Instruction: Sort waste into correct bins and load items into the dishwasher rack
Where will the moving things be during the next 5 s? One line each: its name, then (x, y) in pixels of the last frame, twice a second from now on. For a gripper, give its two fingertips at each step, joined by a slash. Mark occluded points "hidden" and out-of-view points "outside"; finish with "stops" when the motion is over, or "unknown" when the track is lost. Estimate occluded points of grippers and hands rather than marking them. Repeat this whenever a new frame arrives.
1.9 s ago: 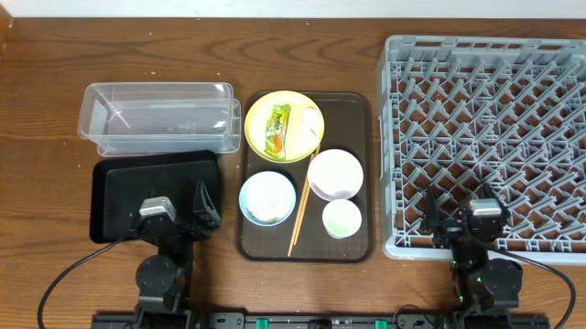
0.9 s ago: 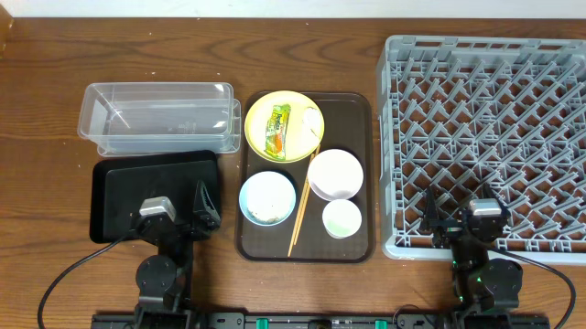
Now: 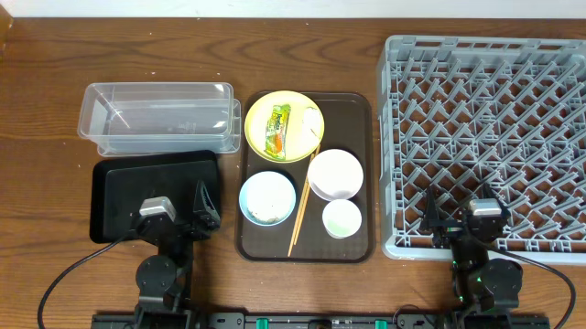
light blue bowl: (267, 198) (267, 198) (267, 198) (267, 198) (267, 198) (267, 198) (267, 198) (267, 198) (261, 194) (236, 190) (212, 185)
white rice: (268, 204) (268, 204) (268, 204) (268, 204) (268, 204) (268, 204) (268, 204) (268, 203) (261, 200) (232, 199) (204, 197)
robot's left gripper: (157, 192)/(199, 183) (158, 195)/(201, 185) (162, 195)/(206, 184) (174, 198)/(219, 189) (183, 187)/(227, 178) (226, 170)/(263, 168) (269, 187)/(298, 189) (286, 201)/(302, 204) (291, 198)/(292, 198) (262, 188)/(263, 188) (213, 174)/(213, 174)
robot's right gripper: (429, 188)/(481, 184) (429, 187)/(480, 185) (434, 177)/(485, 178) (431, 162)/(482, 164) stops

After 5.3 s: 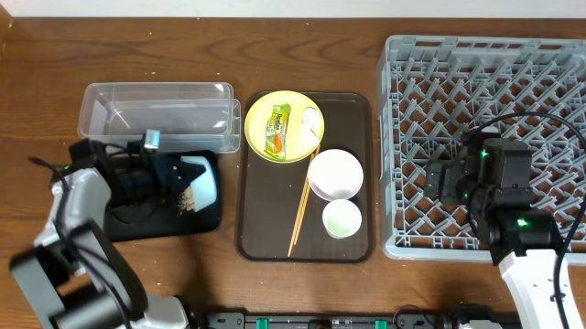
light blue bowl: (197, 183) (186, 179) (178, 184) (177, 183) (176, 181) (199, 184) (244, 192) (266, 199) (268, 202) stops
robot's left gripper: (202, 169)/(203, 168) (175, 161)/(175, 160) (165, 165)/(164, 164) (165, 165)/(164, 164) (165, 165)/(164, 165) (197, 166)/(197, 165) (264, 196)/(265, 197) (285, 209)/(297, 213) (268, 154)/(294, 162) (269, 119)/(293, 123) (259, 130)/(279, 132)

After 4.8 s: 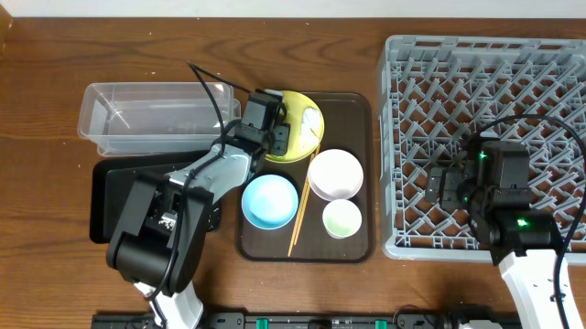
crumpled white tissue: (310, 127) (310, 127) (310, 127) (310, 127) (310, 127) (310, 127) (310, 127) (310, 127) (275, 87) (177, 82) (182, 102)
robot's left gripper: (259, 127)/(283, 130) (267, 136)/(269, 136) (232, 85)/(233, 85) (166, 112)/(174, 98) (182, 95)/(195, 83) (265, 95)/(288, 97) (295, 117)/(316, 122) (304, 126)/(305, 126) (261, 90)/(263, 90) (175, 90)/(176, 89) (176, 107)/(190, 95)

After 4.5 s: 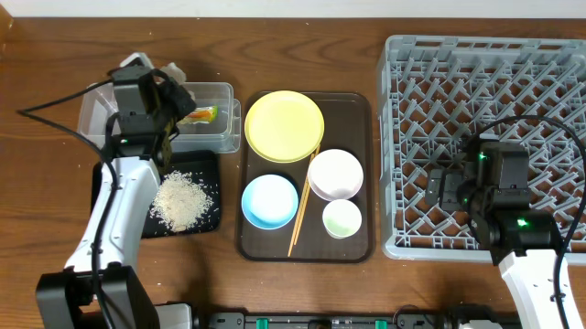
crumpled white tissue: (177, 82) (182, 102) (187, 123) (190, 131) stops
white cup: (342, 218) (342, 218) (342, 218) (342, 218) (341, 219) (336, 220) (331, 205) (334, 162) (354, 128) (359, 135) (358, 140)
robot's left gripper: (175, 90)/(176, 89) (176, 107)/(190, 95) (217, 139)/(246, 130) (278, 178)/(304, 180) (304, 203)/(329, 210) (316, 214)/(323, 216) (318, 220)/(319, 220) (304, 134)/(305, 134) (342, 129)/(342, 129) (345, 134)/(346, 133) (344, 136)/(345, 135)
robot's right gripper: (430, 174)/(479, 178) (430, 174)/(479, 178) (429, 174)/(479, 178) (429, 174)/(479, 178) (429, 175)/(479, 178) (429, 177)/(479, 180) (429, 177)/(479, 181) (429, 155)/(478, 158) (407, 147)/(450, 143) (376, 154)/(405, 140) (372, 165)/(390, 140)

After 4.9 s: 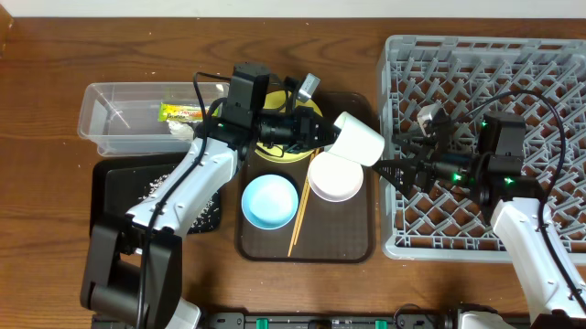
white cup: (357, 140) (360, 142) (364, 144) (366, 145) (365, 144) (377, 121) (396, 92) (431, 71) (476, 101) (495, 156) (492, 171)
robot's left gripper: (345, 136)/(346, 136) (329, 124)/(330, 124) (352, 146)/(352, 146) (355, 150)/(356, 150) (355, 150)/(355, 149) (349, 146)/(355, 142) (289, 109)/(298, 103) (269, 118)/(282, 114) (246, 126)/(263, 124) stops
robot's right gripper: (372, 164)/(391, 139) (370, 167)/(387, 140) (364, 168)/(373, 127) (364, 169)/(368, 135) (365, 167)/(367, 139) (368, 154)/(374, 131) (391, 111)/(403, 96) (421, 83)/(444, 79) (466, 109)/(495, 112) (492, 161)/(521, 170) (485, 169)/(512, 178)

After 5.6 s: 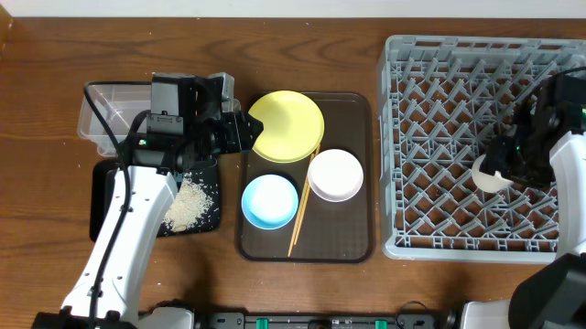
pale pink bowl: (335, 175) (335, 175) (335, 175) (335, 175) (335, 175) (335, 175) (342, 162) (358, 129) (418, 52) (453, 48) (433, 58)
wooden chopstick: (307, 195) (307, 195) (307, 195) (307, 195) (307, 195) (307, 195) (308, 195) (311, 196) (324, 200) stops
robot's left gripper: (244, 129)/(261, 126) (244, 131)/(260, 128) (244, 133)/(260, 129) (234, 148)/(252, 144) (194, 174)/(220, 168) (184, 174)/(214, 168) stops
robot's right gripper: (486, 168)/(513, 176) (492, 163)/(520, 172) (488, 170)/(515, 179) (479, 172)/(517, 184) (420, 99)/(452, 95) (332, 148)/(355, 133) (347, 164)/(352, 161) (384, 114)/(384, 114) (459, 44)/(459, 44) (472, 46)/(472, 46) (454, 64)/(454, 64)

